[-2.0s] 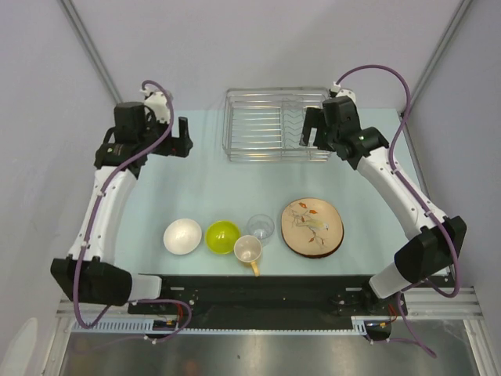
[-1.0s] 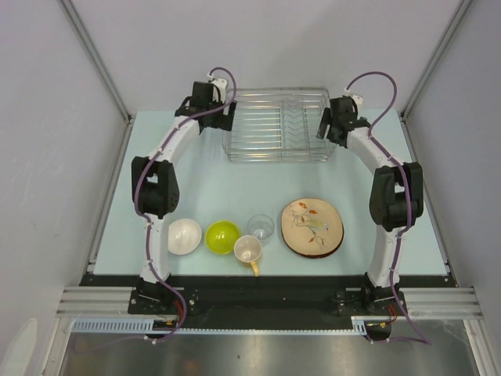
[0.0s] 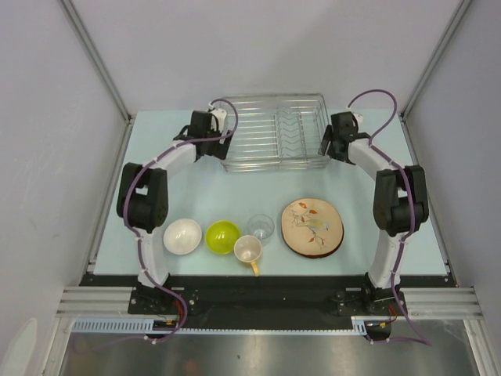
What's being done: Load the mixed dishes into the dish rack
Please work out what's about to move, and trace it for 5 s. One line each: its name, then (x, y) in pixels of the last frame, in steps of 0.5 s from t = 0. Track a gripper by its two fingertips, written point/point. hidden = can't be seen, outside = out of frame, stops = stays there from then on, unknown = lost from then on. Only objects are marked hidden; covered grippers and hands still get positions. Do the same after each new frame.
wire dish rack: (274, 133) (271, 145) (266, 152) stops
robot's left gripper: (202, 144)/(224, 152) (195, 154)/(218, 163) (191, 162)/(214, 172) (180, 133)/(205, 145) (162, 188)/(182, 212) (169, 224)/(182, 249) (179, 242)/(189, 266) (184, 237)/(195, 259) (187, 244)/(189, 246) (185, 218)/(185, 218) (233, 122)/(233, 122)
robot's right gripper: (326, 154)/(346, 160) (312, 172)/(335, 175) (317, 174)/(340, 178) (318, 164)/(343, 169) (319, 163)/(345, 168) (319, 163)/(345, 168) (321, 164)/(346, 169) (321, 164)/(346, 169) (322, 164)/(348, 169) (322, 167)/(347, 172) (330, 145)/(356, 154)

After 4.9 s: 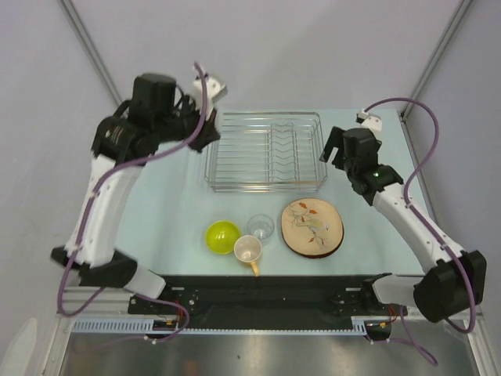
white bowl: hidden (282, 105) (301, 111) (303, 125) (306, 126) (307, 133) stops
robot's left gripper: (219, 135)/(219, 135) (288, 111)/(288, 111) (301, 118)/(301, 118) (305, 125)/(305, 125) (312, 132)/(312, 132) (308, 138)/(311, 138) (305, 137)/(314, 137) (269, 125)/(279, 137) (202, 204)/(205, 226) (211, 235)/(205, 257) (219, 242)/(214, 260)
robot's right gripper: (327, 149)/(354, 157) (334, 155)/(359, 164) (326, 164)/(350, 171) (320, 171)/(344, 177) (317, 171)/(341, 177) (319, 168)/(343, 174) (320, 167)/(344, 174) (322, 167)/(345, 174) (324, 168)/(348, 176) (327, 170)/(351, 178) (330, 171)/(354, 180)

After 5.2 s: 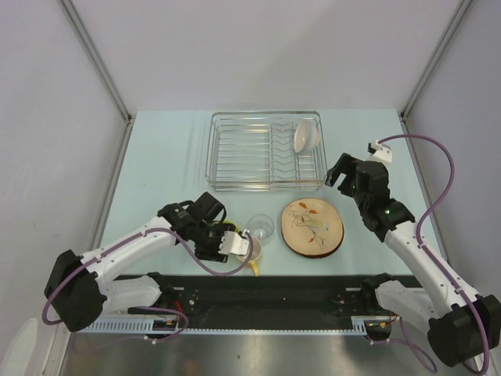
lime green bowl: (222, 237) (222, 236) (222, 233) (224, 205) (272, 118) (317, 146) (315, 145) (312, 162) (311, 168) stops
robot's left gripper: (220, 241)/(215, 259) (223, 242)/(220, 256) (222, 248)/(222, 248) (209, 228)/(209, 228) (281, 134)/(281, 135) (323, 148)/(324, 148) (324, 147)/(324, 147) (326, 165)/(326, 165) (319, 167)/(330, 167) (313, 160)/(328, 162) (266, 136)/(281, 153)
robot's right gripper: (330, 171)/(354, 180) (336, 169)/(360, 179) (338, 169)/(362, 179) (338, 169)/(361, 179) (342, 166)/(365, 176) (344, 167)/(367, 178) (343, 168)/(366, 178) (343, 168)/(365, 178) (343, 168)/(366, 178) (343, 169)/(366, 180) (296, 194)/(321, 195)

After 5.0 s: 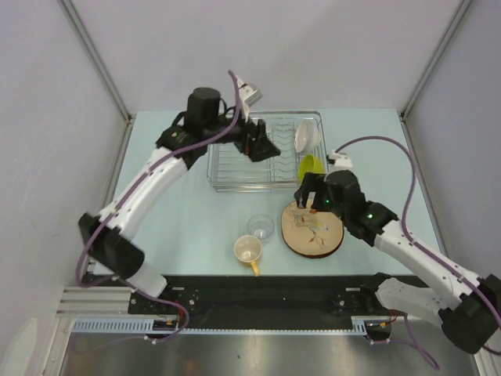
clear drinking glass: (261, 228) (261, 228) (261, 228) (263, 218) (267, 191) (262, 160) (252, 158) (247, 159) (243, 160) (242, 160) hidden
robot's left gripper: (266, 137)/(281, 153) (218, 181)/(234, 204) (212, 177)/(230, 199) (205, 162)/(226, 182) (196, 148)/(217, 158) (224, 162)/(224, 155) (226, 159)/(221, 154) (234, 164)/(230, 159) (244, 170)/(241, 166) (243, 170)/(242, 168) (232, 145)/(234, 144)
robot's right gripper: (296, 194)/(321, 195) (267, 215)/(289, 210) (262, 226)/(279, 220) (267, 229)/(274, 227) (279, 185)/(280, 185) (264, 160)/(265, 161) (257, 156)/(257, 157) (248, 162)/(248, 163) (245, 163)/(245, 164) (242, 165)/(242, 168) (282, 153)/(287, 161)

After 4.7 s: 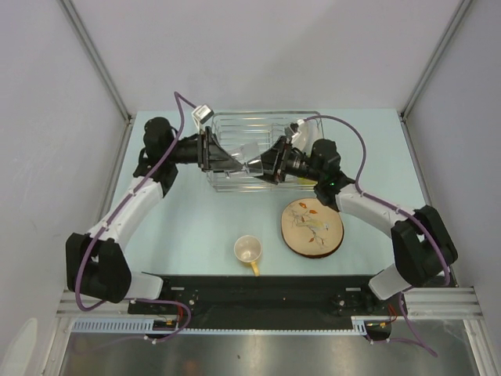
clear drinking glass: (243, 160) hidden hidden hidden hidden hidden hidden (229, 146) stops
robot's left gripper: (243, 167)/(241, 165) (221, 123)/(235, 127) (223, 135)/(237, 146) (223, 141)/(234, 156) (224, 143)/(232, 160) (224, 137)/(235, 158) (221, 128)/(233, 149) (216, 119)/(231, 141) (190, 157)/(210, 176) (200, 174)/(218, 189) (199, 171)/(218, 186)
robot's right gripper: (246, 164)/(249, 171) (311, 153)/(317, 161) (320, 170)/(324, 178) (322, 172)/(326, 180) (322, 172)/(325, 180) (319, 173)/(323, 181) (319, 174)/(323, 182) (297, 186)/(307, 190) (266, 244)/(280, 235) (259, 248)/(272, 238) (255, 249)/(263, 244)

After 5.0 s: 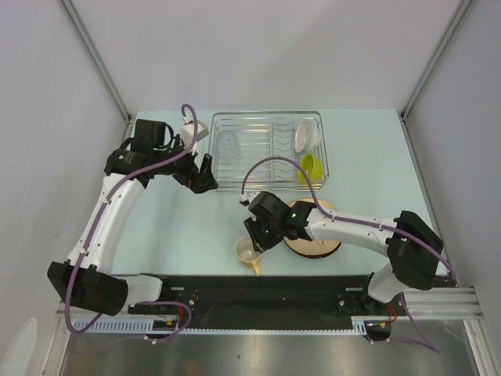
yellow mug: (250, 251) (256, 214) (246, 176) (244, 166) (242, 165) (241, 165) (242, 164) (239, 161) (230, 144) (229, 145) (226, 158)
robot's left gripper: (199, 170)/(217, 185) (198, 158)/(212, 167) (213, 158)/(214, 158) (222, 162)/(219, 163) (232, 166)/(229, 167) (235, 165)/(235, 165) (236, 164)/(236, 163) (236, 163)/(237, 162) (214, 143)/(222, 143) (220, 146)/(236, 156) (216, 149)/(230, 163)
robot's right gripper: (256, 248)/(262, 244) (267, 217)/(267, 217) (252, 171)/(252, 172) (249, 165)/(249, 165) (245, 167)/(245, 168) (242, 167)/(242, 167) (242, 166)/(242, 166) (243, 165)/(243, 171) (285, 149)/(285, 156) (309, 152)/(312, 156) (312, 158)/(315, 163)

